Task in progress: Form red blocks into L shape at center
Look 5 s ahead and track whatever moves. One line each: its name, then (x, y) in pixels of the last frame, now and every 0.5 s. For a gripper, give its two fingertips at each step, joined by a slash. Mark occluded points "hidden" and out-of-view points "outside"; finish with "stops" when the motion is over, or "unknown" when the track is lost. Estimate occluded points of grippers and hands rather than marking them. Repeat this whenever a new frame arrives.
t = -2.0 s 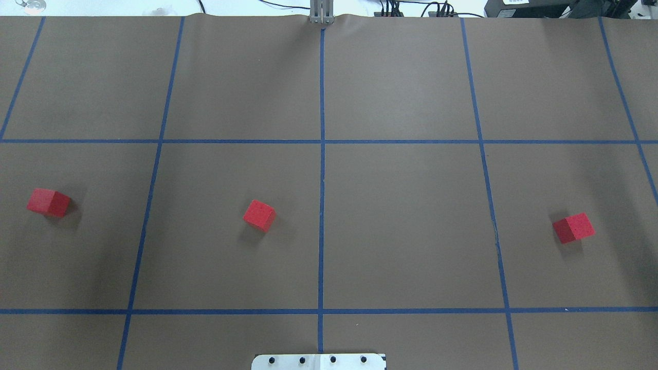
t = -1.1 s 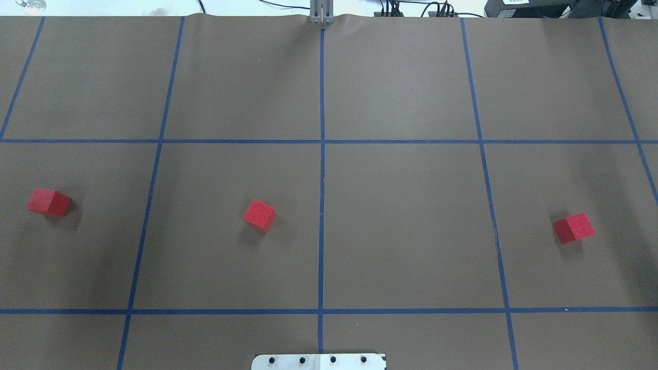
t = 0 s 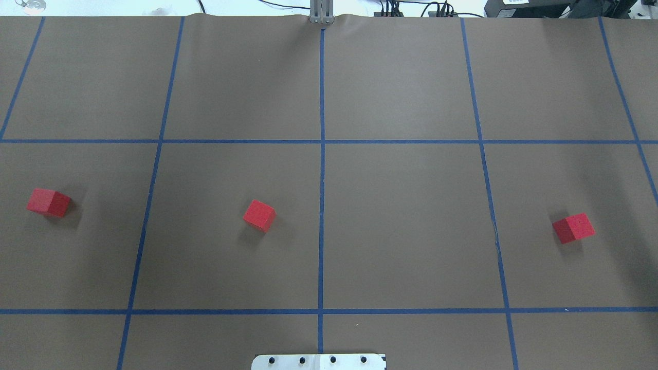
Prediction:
red cube: (259, 215) (259, 215) (259, 215) (259, 215) (259, 215) (259, 215) (261, 216) (267, 220) (274, 212) (286, 193) (300, 172)
robot's left gripper: outside (87, 94)/(129, 86) (202, 142)/(243, 142) (232, 169)/(267, 186) (245, 188)/(278, 206) (242, 191)/(274, 209) (247, 206)/(279, 224) (250, 215)/(279, 231) (261, 218)/(281, 225) (276, 183)/(298, 186) (296, 162)/(317, 164)

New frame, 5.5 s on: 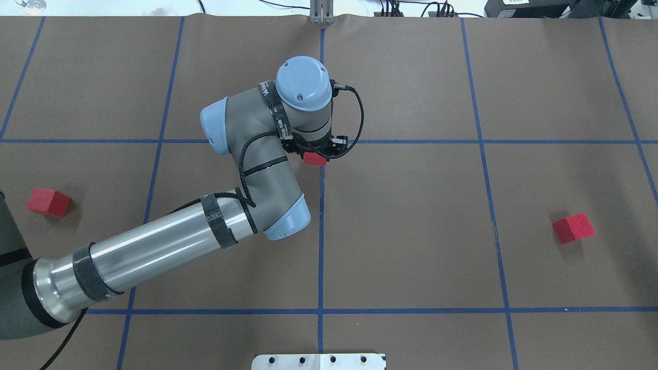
robot's left gripper: (304, 155)/(325, 157) (304, 154)/(325, 155) (306, 154)/(327, 156) (307, 154)/(328, 155) (308, 156)/(329, 157) (310, 158)/(330, 160) (305, 156)/(338, 159) (302, 131)/(340, 130) (234, 106)/(275, 101) (181, 103)/(223, 96) (154, 104)/(196, 96)
robot's right gripper: outside outside outside outside outside outside outside outside outside (612, 157)/(648, 149) (582, 186)/(620, 180)

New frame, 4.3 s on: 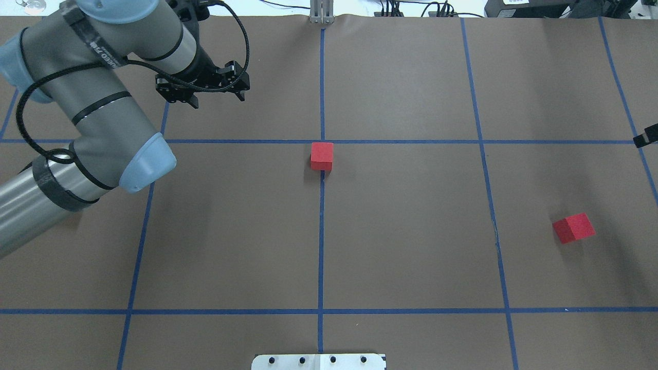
robot's left gripper: (198, 103)/(240, 97) (161, 103)/(204, 95) (151, 105)/(194, 97) (151, 107)/(194, 99) stops
robot's right gripper: (639, 143)/outside (590, 173)/(626, 168) (575, 203)/(613, 197) (567, 225)/(606, 219) (562, 241)/(599, 233) (562, 244)/(597, 237) (560, 235)/(594, 228) (567, 236)/(601, 227) (560, 241)/(593, 234) (561, 241)/(588, 235) (565, 236)/(585, 232)

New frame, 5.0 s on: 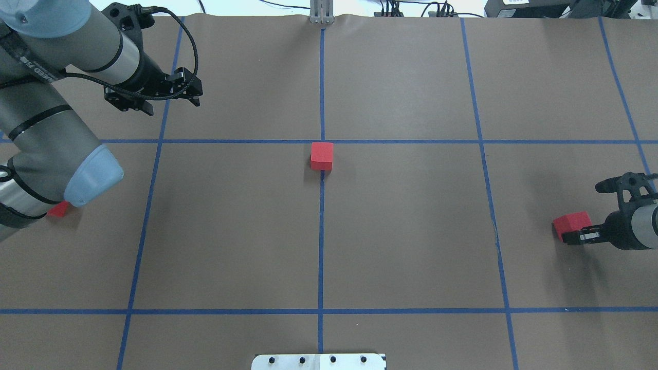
red cube: (573, 226) (568, 205) (482, 193) (394, 183) hidden hidden hidden hidden hidden hidden hidden
robot's left gripper: (153, 110)/(196, 102) (151, 109)/(194, 101) (129, 102)/(172, 100) (108, 95)/(151, 94) (87, 99)/(130, 101) (82, 102)/(125, 104) stops
robot's right gripper: (565, 237)/(585, 233) (559, 217)/(579, 214) (487, 179)/(507, 176) (383, 200)/(405, 194) (317, 221)/(340, 217) (302, 208)/(324, 208) (306, 192)/(327, 192) (312, 183)/(333, 182) stops

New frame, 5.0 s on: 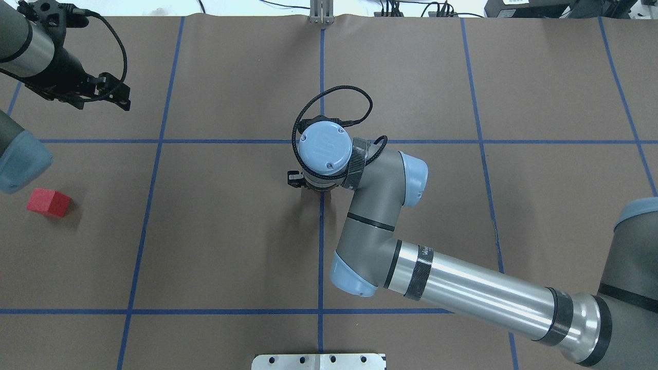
robot's left gripper: (84, 104)/(127, 106) (84, 104)/(127, 106) (84, 104)/(127, 106) (84, 104)/(127, 106) (84, 104)/(127, 106) (84, 104)/(127, 106) (84, 104)/(127, 106) (84, 104)/(127, 106) (66, 118)/(109, 120) (21, 156)/(62, 158) outside/(37, 178)
robot's right gripper: (311, 184)/(332, 183) (312, 184)/(332, 183) (312, 184)/(333, 183) (313, 183)/(334, 182) (314, 182)/(335, 181) (316, 179)/(337, 178) (314, 178)/(340, 177) (308, 164)/(341, 164) (317, 132)/(357, 134) (342, 124)/(382, 125) (355, 124)/(394, 125)

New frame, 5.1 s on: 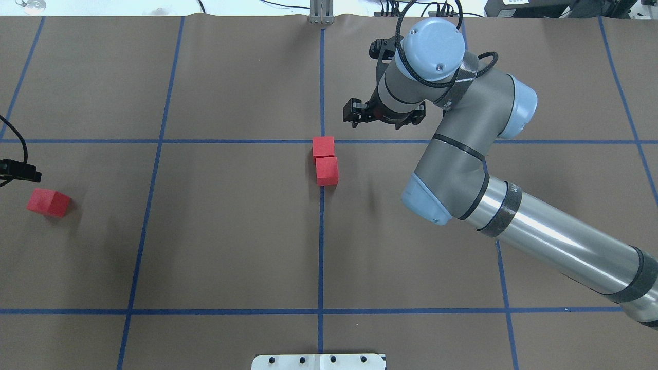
red cube: (49, 202) (49, 202) (49, 202) (49, 202) (49, 202) (48, 201) (42, 191) (54, 156) (103, 128) (163, 113) (206, 119)
robot's left gripper: outside/(37, 178) (18, 183)/(57, 183) (29, 190)/(67, 192) (27, 193)/(65, 194) (31, 193)/(68, 194) (40, 192)/(68, 193) (42, 188)/(64, 188) (41, 147)/(65, 145) (77, 115)/(103, 109) (156, 117)/(171, 100) (192, 128)/(200, 109)
robot's right gripper: (355, 123)/(395, 125) (357, 122)/(396, 123) (358, 120)/(398, 121) (359, 120)/(398, 121) (359, 120)/(398, 121) (359, 121)/(399, 122) (361, 121)/(400, 122) (363, 119)/(402, 120) (366, 116)/(405, 118) (402, 106)/(441, 110) (418, 102)/(457, 105)

